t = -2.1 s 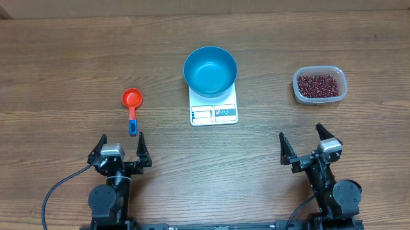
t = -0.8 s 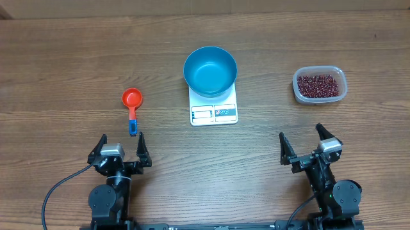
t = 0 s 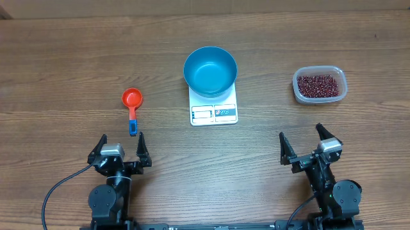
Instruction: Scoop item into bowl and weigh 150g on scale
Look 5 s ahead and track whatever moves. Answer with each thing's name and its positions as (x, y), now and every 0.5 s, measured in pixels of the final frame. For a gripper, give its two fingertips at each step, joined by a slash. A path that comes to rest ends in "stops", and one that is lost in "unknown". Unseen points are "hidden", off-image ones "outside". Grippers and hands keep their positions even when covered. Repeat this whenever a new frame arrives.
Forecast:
robot's left gripper: (107, 136)/(141, 134) (107, 136)/(141, 134) (107, 136)/(141, 134) (107, 136)/(141, 134) (107, 136)/(141, 134) (107, 137)/(141, 135) (98, 139)/(136, 138) (93, 134)/(133, 132) (95, 121)/(135, 121) (99, 116)/(137, 115) (105, 112)/(142, 111)

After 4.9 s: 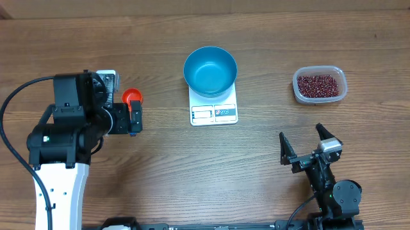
robot's left gripper: (105, 111)/(141, 110) (105, 112)/(142, 111) (105, 112)/(142, 111) (106, 111)/(142, 110) (106, 111)/(142, 110) (106, 111)/(142, 110) (108, 111)/(143, 110) (108, 111)/(143, 110) (108, 111)/(143, 110) (113, 112)/(146, 111) (113, 112)/(146, 111)

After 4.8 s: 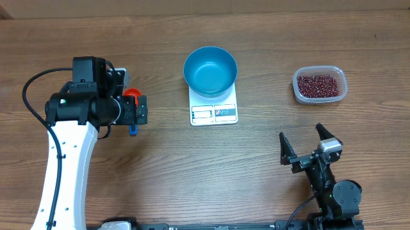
robot's left gripper: (113, 112)/(146, 111) (113, 112)/(146, 111) (113, 112)/(146, 111) (113, 111)/(146, 108) (113, 112)/(146, 107) (111, 110)/(144, 104) (116, 111)/(147, 105) (109, 110)/(141, 106) (107, 112)/(139, 109) (100, 109)/(132, 104) (104, 111)/(134, 108)

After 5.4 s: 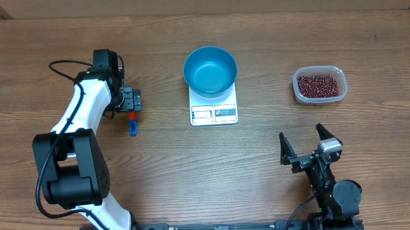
robot's left gripper: (106, 108)/(136, 105) (105, 100)/(135, 98) (103, 93)/(133, 90) (107, 101)/(136, 98) stops

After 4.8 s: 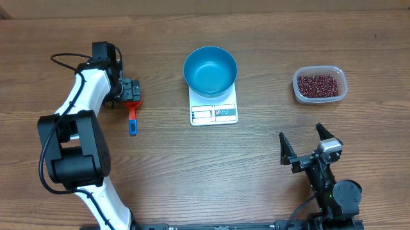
red measuring scoop with blue handle tip: (132, 110) (132, 110) (132, 110) (132, 110) (131, 111) (131, 110) (132, 111) (136, 109) (140, 104) (140, 105) (131, 96)
robot's left gripper: (106, 99)/(135, 96) (107, 100)/(135, 97) (108, 101)/(135, 98) (114, 101)/(130, 100) (122, 100)/(122, 100) (122, 100)/(123, 99) (125, 100)/(125, 100) (125, 96)/(125, 96) (131, 99)/(131, 99) (127, 103)/(128, 103) (113, 100)/(113, 99)

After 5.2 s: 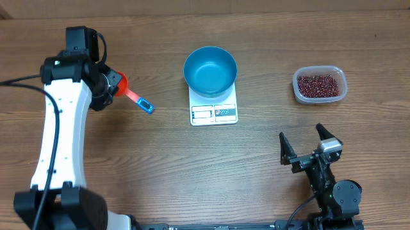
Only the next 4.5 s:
red measuring scoop with blue handle tip: (128, 92) (150, 95) (164, 103) (176, 112) (188, 121) (193, 124) (194, 124) (194, 123) (196, 117) (205, 114)
robot's left gripper: (111, 93)/(111, 93) (133, 94)/(133, 94) (153, 97)/(153, 96) (159, 118)/(159, 118) (167, 126)/(167, 125) (171, 128)/(171, 128) (172, 129)/(172, 129) (172, 129)/(172, 129) (176, 126)/(176, 126) (187, 122)/(187, 122)
robot's right gripper: (282, 133)/(316, 125) (282, 133)/(316, 125) (282, 133)/(316, 125) (282, 133)/(316, 125) (281, 134)/(314, 125) (269, 144)/(291, 132) (278, 141)/(302, 134) (258, 125)/(275, 122) (248, 120)/(258, 127) (243, 117)/(251, 127)

